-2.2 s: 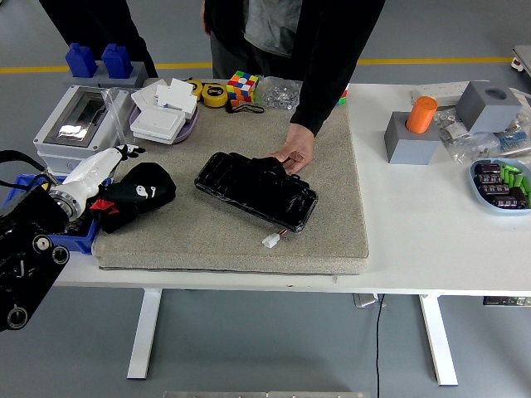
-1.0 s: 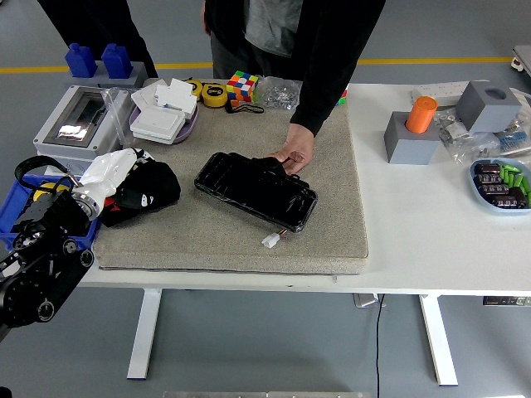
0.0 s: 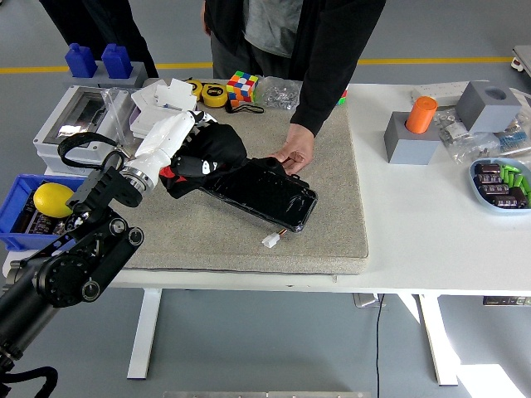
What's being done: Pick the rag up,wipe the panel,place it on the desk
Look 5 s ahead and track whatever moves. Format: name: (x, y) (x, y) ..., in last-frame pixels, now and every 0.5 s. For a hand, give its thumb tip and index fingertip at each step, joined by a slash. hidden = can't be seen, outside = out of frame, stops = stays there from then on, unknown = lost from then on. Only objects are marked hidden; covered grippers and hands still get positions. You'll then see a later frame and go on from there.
black rag with red patch: (206, 158) (211, 164) (222, 168) (253, 184) (286, 209) (280, 199) (239, 176) (201, 157) (206, 164) (249, 183) (279, 205)
white and black robot hand: (224, 167)/(216, 124) (229, 171)/(224, 132) (237, 177)/(235, 138) (269, 197)/(273, 157) (301, 224)/(312, 184) (295, 211)/(304, 172) (255, 187)/(257, 148) (215, 166)/(214, 126) (220, 173)/(221, 133) (261, 196)/(268, 156) (294, 221)/(306, 180)

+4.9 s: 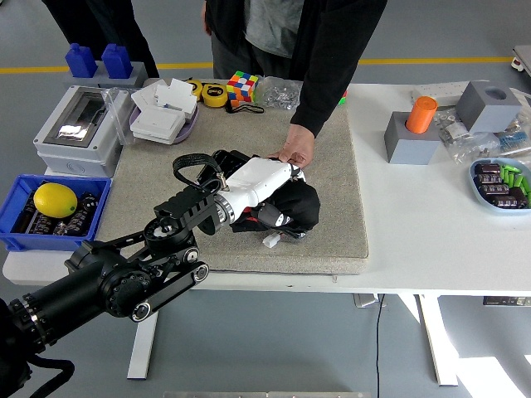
black rag with red patch: (279, 205) (282, 203) (258, 187) (218, 165) (196, 159) (223, 173) (267, 198) (280, 206) (243, 178) (197, 154) (144, 153)
white and black robot hand: (294, 221)/(305, 181) (297, 219)/(308, 179) (275, 200)/(281, 161) (235, 174)/(237, 135) (212, 167)/(212, 128) (240, 184)/(243, 145) (283, 213)/(293, 173) (295, 221)/(306, 181) (260, 190)/(264, 151) (214, 163)/(212, 124) (160, 157)/(148, 116)

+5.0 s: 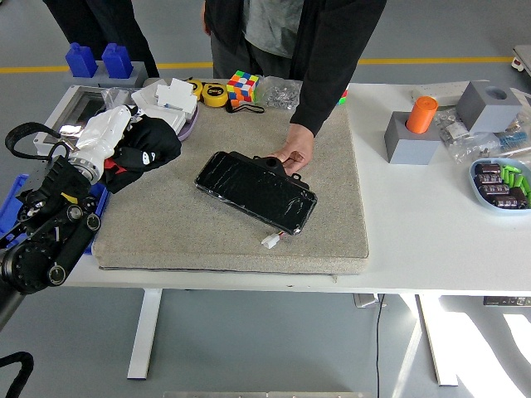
black rag with red patch: (144, 153) (135, 183) (135, 194) stops
white and black robot hand: (160, 157)/(148, 116) (152, 187)/(138, 150) (156, 188)/(133, 147) (136, 136)/(96, 94) (74, 125)/(43, 104) (64, 127)/(29, 104) (71, 131)/(31, 98) (110, 145)/(77, 97) (96, 129)/(63, 87) (39, 108)/(5, 82) (42, 118)/(8, 93)

